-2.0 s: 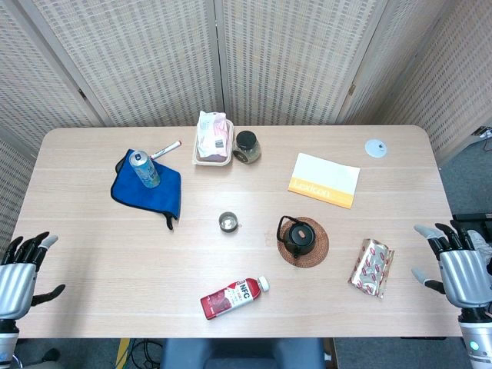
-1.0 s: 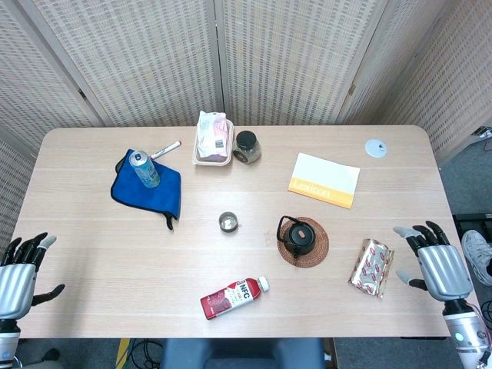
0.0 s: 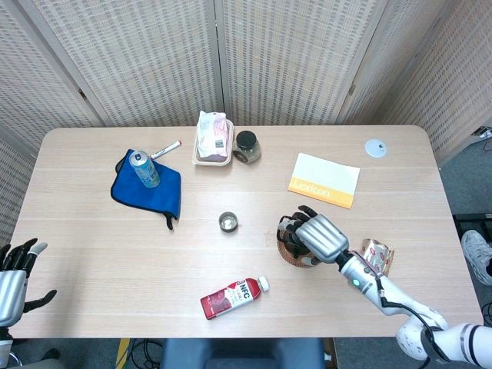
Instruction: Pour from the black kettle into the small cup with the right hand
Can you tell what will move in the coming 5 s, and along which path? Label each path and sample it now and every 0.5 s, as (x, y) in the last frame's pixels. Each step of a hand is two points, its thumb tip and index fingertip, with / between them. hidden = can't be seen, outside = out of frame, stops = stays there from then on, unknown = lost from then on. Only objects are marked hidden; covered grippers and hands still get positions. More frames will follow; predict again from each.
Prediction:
left robot hand: (55, 291)/(46, 244) (52, 293)/(43, 248) (50, 294)/(41, 250) (49, 295)/(40, 251) (48, 295)/(39, 251) (52, 294)/(43, 250) (53, 295)/(44, 252) (55, 296)/(46, 252) (55, 297)/(47, 253) (53, 298)/(44, 254) (49, 301)/(38, 257)
right robot hand: (303, 260)/(279, 226) (285, 248)/(263, 220) (282, 253)/(260, 225) (288, 253)/(267, 225) (298, 254)/(278, 226) (323, 259)/(306, 230) (335, 254)/(318, 221) (341, 257)/(321, 223) (348, 267)/(326, 232) (339, 260)/(319, 224) (320, 267)/(291, 231)

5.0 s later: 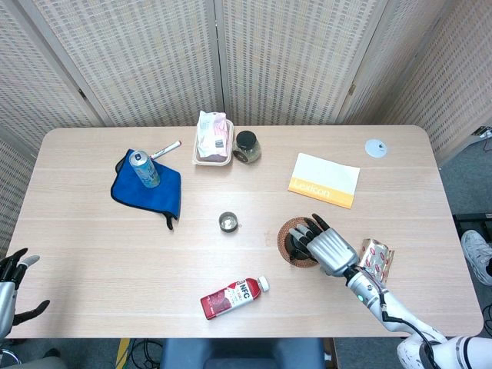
black kettle: (304, 244) (303, 242) (298, 236) (294, 231) (294, 231) (294, 231) (294, 231) (296, 234) stops
round woven coaster: (303, 242) (302, 241) (298, 235) (294, 231) stops
right robot hand: (320, 267)/(291, 231) (317, 260)/(290, 223) (311, 254)/(284, 216) (304, 253)/(276, 214) (314, 259)/(294, 229) (316, 260)/(296, 234) (317, 262)/(299, 238) (319, 264)/(302, 241) (319, 264)/(301, 242) (323, 268)/(304, 244) (322, 266)/(307, 246)

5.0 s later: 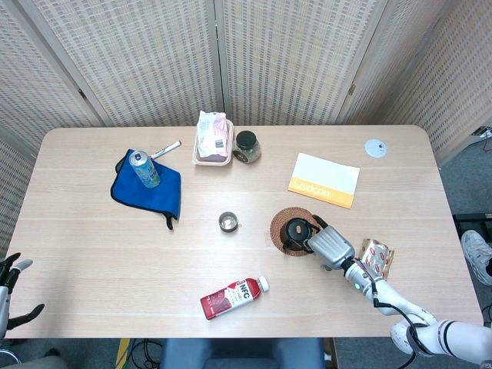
black kettle: (299, 234) (299, 235) (304, 240) (309, 246) (307, 246) (306, 245) (305, 241) (301, 233) (288, 223) (267, 212) (251, 205)
left robot hand: (43, 305)/(32, 261) (44, 305)/(33, 261) (48, 303)/(38, 260) (51, 302)/(42, 258) (51, 302)/(42, 259) (51, 302)/(42, 259) (50, 301)/(41, 259) (50, 301)/(41, 259) (49, 302)/(40, 259) (49, 304)/(40, 261) (48, 307)/(38, 265)
right robot hand: (322, 266)/(307, 246) (317, 263)/(304, 244) (311, 259)/(303, 241) (304, 257)/(303, 237) (302, 257)/(302, 236) (299, 252)/(302, 235) (296, 242)/(300, 232) (291, 235)/(296, 226) (277, 223)/(282, 215) (255, 214)/(258, 204) (237, 210)/(238, 200)

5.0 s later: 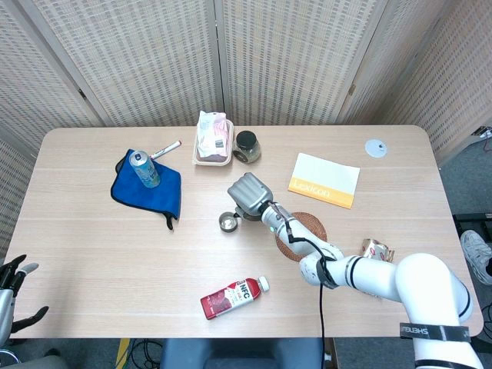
black kettle: (251, 205) (244, 202) (244, 200) (244, 199) (244, 198) stops
left robot hand: (48, 307)/(38, 265) (45, 309)/(33, 267) (44, 310)/(32, 268) (43, 311)/(32, 268) (42, 311)/(30, 270) (42, 312)/(29, 270) (42, 312)/(29, 270) (41, 312)/(28, 270) (40, 312)/(27, 270) stops
right robot hand: (237, 210)/(238, 200) (231, 210)/(228, 200) (229, 209)/(224, 200) (229, 209)/(223, 200) (229, 210)/(222, 201) stops

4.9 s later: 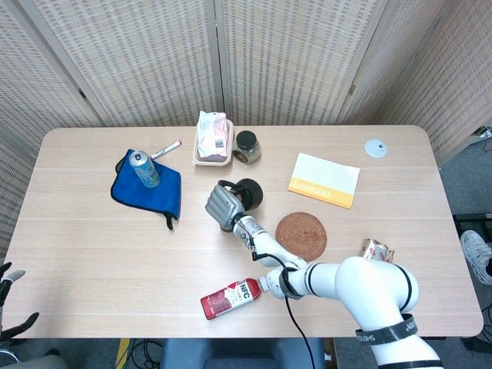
black kettle: (244, 194) (244, 197) (244, 203) (269, 212) (295, 222) (299, 230) stops
left robot hand: (38, 314)/(25, 272) (38, 314)/(25, 272) (39, 314)/(25, 271) (49, 309)/(38, 266) (57, 306)/(49, 264) (60, 307)/(51, 264) (61, 307)/(53, 264) (62, 307)/(54, 264) (61, 307)/(53, 265) (59, 307)/(51, 264) (64, 301)/(56, 259)
right robot hand: (228, 211)/(220, 203) (227, 210)/(220, 201) (228, 214)/(224, 202) (255, 214)/(256, 204) (283, 221)/(288, 212) (292, 232)/(296, 219) (294, 239)/(296, 222) (298, 243)/(296, 222) (299, 245)/(293, 218) (300, 243)/(284, 206) (332, 234)/(322, 191)

